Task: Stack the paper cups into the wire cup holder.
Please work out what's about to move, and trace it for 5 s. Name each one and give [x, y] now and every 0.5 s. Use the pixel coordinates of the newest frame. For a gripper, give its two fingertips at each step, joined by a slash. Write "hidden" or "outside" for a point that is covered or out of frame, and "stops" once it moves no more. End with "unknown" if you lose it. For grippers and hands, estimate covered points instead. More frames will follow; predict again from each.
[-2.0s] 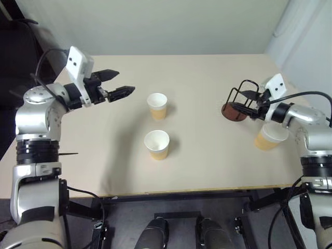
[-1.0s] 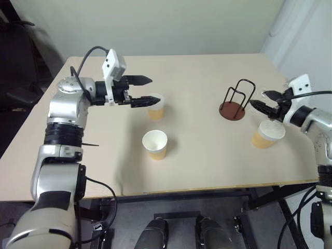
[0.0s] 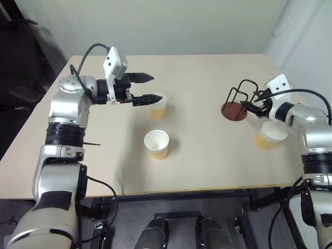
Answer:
wire cup holder with wooden base: [239, 102] [238, 102] [238, 103] [221, 109] [210, 124] [203, 129] [200, 131] [197, 133] stops
left gripper: [154, 78]/[163, 98] [154, 78]/[163, 97] [154, 77]/[163, 96] [149, 79]/[157, 99] [150, 79]/[158, 100] [151, 82]/[157, 102] [151, 86]/[156, 106] [151, 96]/[153, 116] [148, 105]/[148, 126] [151, 106]/[151, 127] [151, 89]/[153, 111]
right gripper: [253, 92]/[240, 102] [247, 94]/[239, 100] [242, 95]/[240, 98] [228, 101]/[227, 104] [216, 116]/[215, 119] [210, 122]/[208, 125] [207, 126]/[206, 129] [204, 129]/[203, 132] [204, 128]/[203, 132] [211, 121]/[207, 142] [229, 103]/[221, 123]

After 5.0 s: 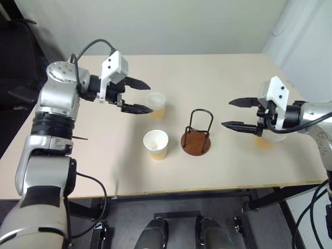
yellow and white paper cup: [157, 144] [157, 144] [157, 144] [157, 144] [157, 144] [157, 141] [160, 127] [162, 112] [172, 98] [189, 101] [195, 105]
left gripper: [151, 89]/[153, 111] [145, 106]/[141, 131] [147, 120]/[135, 146] [150, 127]/[135, 151] [153, 132]/[138, 152] [154, 135]/[144, 149] [155, 125]/[148, 135] [156, 116]/[152, 121] [163, 105]/[162, 107] [178, 108]/[177, 110] [184, 110]/[183, 112]
right gripper: [229, 103]/[221, 123] [224, 112]/[218, 134] [224, 109]/[218, 131] [232, 108]/[227, 129] [233, 107]/[228, 128] [233, 106]/[228, 128] [234, 103]/[229, 124] [235, 100]/[230, 121] [234, 98]/[230, 120] [233, 98]/[229, 121] [236, 99]/[233, 122]

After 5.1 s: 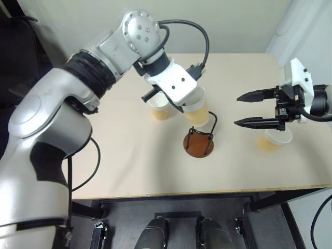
yellow and white paper cup: [196, 105] [198, 108] [200, 111] [203, 118] [204, 126] [205, 135] stops
yellow and white paper cup: [271, 136] [271, 136] [271, 136] [271, 136] [271, 136] [271, 136] [271, 136] [272, 136] [270, 134] [258, 116] [237, 113]
left gripper: [185, 110]/[183, 113] [188, 112]/[186, 115] [190, 115]/[188, 116] [190, 111]/[188, 117] [187, 98]/[184, 114] [183, 85]/[179, 112] [180, 90]/[177, 116] [178, 90]/[176, 115] [172, 89]/[171, 116] [163, 88]/[162, 113] [162, 87]/[161, 111]
right gripper: [237, 100]/[234, 122] [239, 100]/[236, 123] [239, 101]/[236, 124] [241, 104]/[237, 127] [246, 109]/[242, 131] [252, 114]/[246, 135] [266, 126]/[263, 146] [272, 131]/[271, 149] [272, 136]/[268, 144] [262, 120]/[257, 126] [242, 118]/[237, 125]

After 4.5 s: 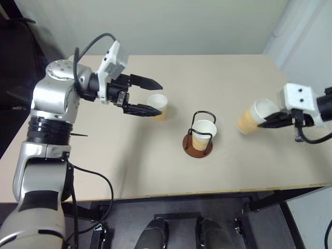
yellow and white paper cup: [258, 116] [237, 113] [215, 110] [214, 114] [211, 121] [205, 131] stops
left gripper: [163, 88]/[162, 113] [162, 87]/[161, 111] [161, 86]/[161, 109] [161, 86]/[161, 110] [160, 86]/[160, 110] [159, 85]/[159, 110] [155, 83]/[156, 108] [155, 86]/[153, 110] [158, 96]/[151, 116] [160, 101]/[152, 117] [159, 104]/[152, 116]
right gripper: [262, 120]/[257, 126] [242, 118]/[237, 125] [221, 115]/[217, 123] [219, 120]/[217, 127] [217, 124]/[217, 133] [208, 112]/[212, 132] [211, 67]/[204, 94] [225, 71]/[216, 97] [231, 73]/[223, 99] [233, 74]/[224, 100] [233, 75]/[225, 101]

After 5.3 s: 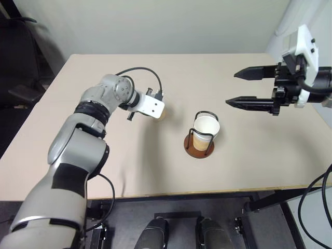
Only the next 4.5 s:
yellow and white paper cup: [157, 107] [155, 108] [165, 96] [181, 90] [196, 96] [206, 104] [208, 112] [206, 115] [206, 118] [207, 125]
left gripper: [154, 112]/[152, 114] [151, 112]/[149, 114] [161, 103]/[159, 105] [175, 98]/[173, 101] [189, 104]/[188, 106] [197, 111]/[196, 113] [200, 118]/[198, 120] [198, 118]/[196, 121] [203, 112]/[194, 119] [215, 98]/[196, 119]
right gripper: [233, 76]/[225, 102] [241, 94]/[238, 122] [247, 102]/[247, 130] [257, 97]/[257, 124] [270, 81]/[271, 111] [280, 74]/[280, 104] [284, 74]/[284, 104] [283, 75]/[283, 105] [280, 79]/[280, 108] [279, 80]/[278, 109]

